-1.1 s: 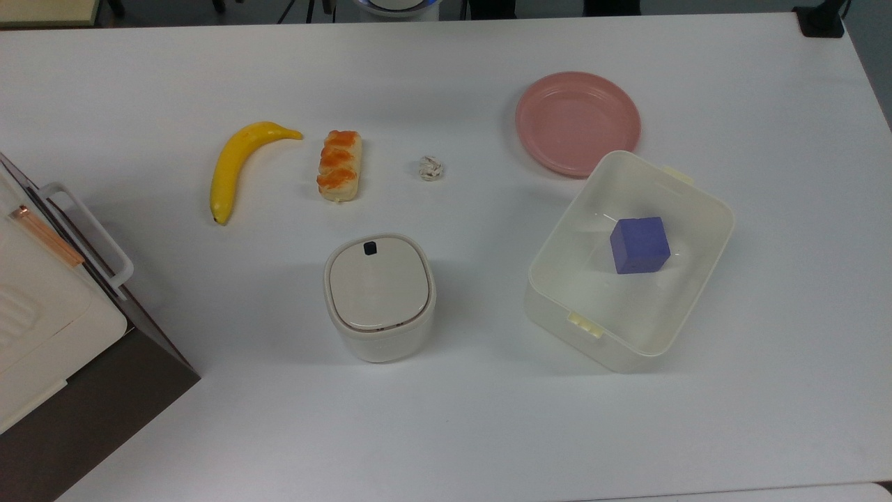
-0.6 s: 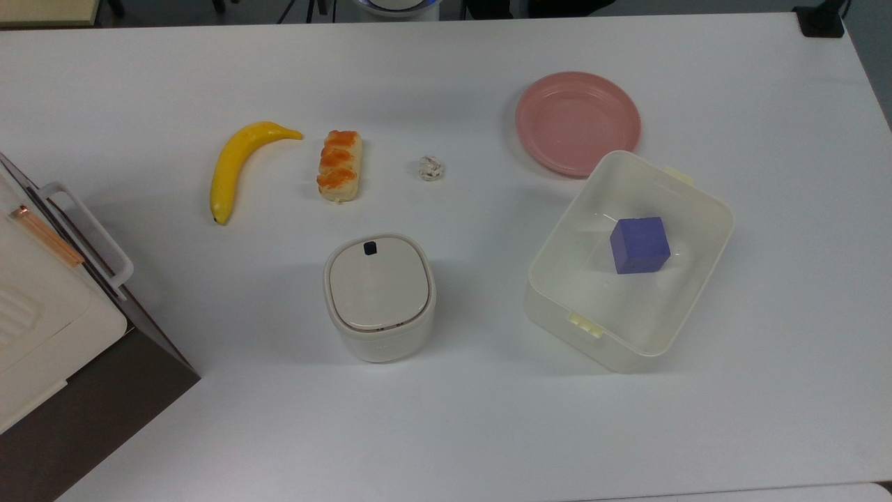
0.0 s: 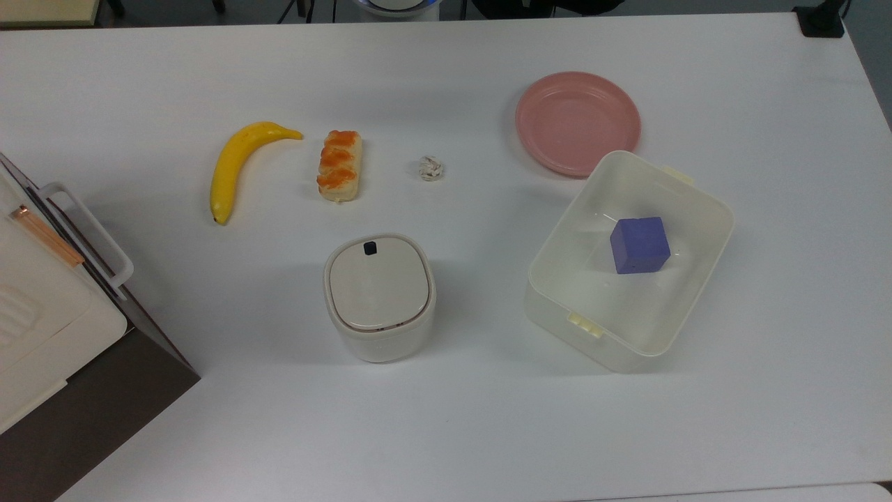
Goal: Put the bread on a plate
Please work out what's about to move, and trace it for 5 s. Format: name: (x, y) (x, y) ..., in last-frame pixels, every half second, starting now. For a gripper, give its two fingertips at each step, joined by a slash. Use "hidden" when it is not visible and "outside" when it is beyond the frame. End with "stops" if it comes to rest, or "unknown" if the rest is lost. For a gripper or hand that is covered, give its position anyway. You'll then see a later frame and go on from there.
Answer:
gripper: outside/(298, 12) outside/(295, 12) outside/(302, 4) outside/(297, 6) outside/(309, 5) (252, 30)/(327, 39) (232, 78)/(302, 85) (255, 113)/(318, 113) (291, 154)/(348, 148) (293, 159)/(348, 151) (312, 165)/(350, 158)

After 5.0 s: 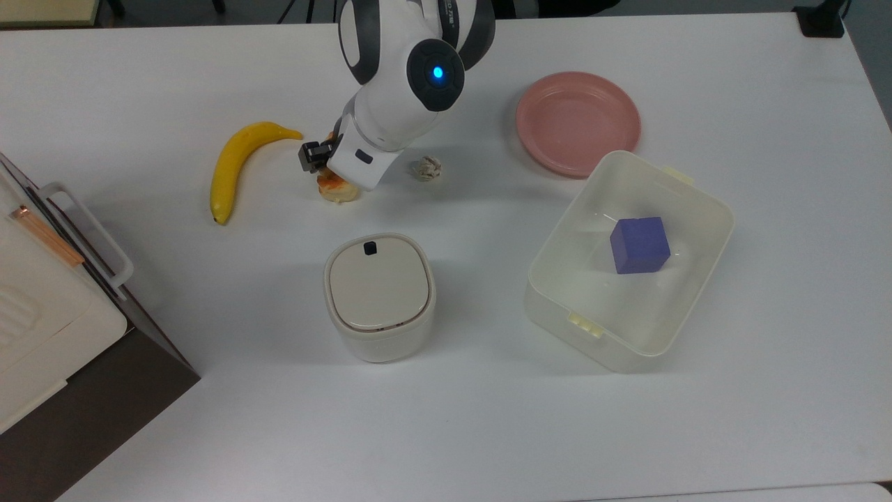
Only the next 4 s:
toasted bread roll: (340, 166) (340, 168) (365, 155) (451, 128) (562, 102) (548, 105) (551, 120) stops
gripper: (312, 165)/(351, 157) (324, 163)/(325, 163) (333, 157)/(333, 157) (453, 119)/(453, 119) (547, 94)/(547, 94) (538, 97)/(549, 92) (530, 97)/(569, 83) (452, 53)/(517, 57) outside

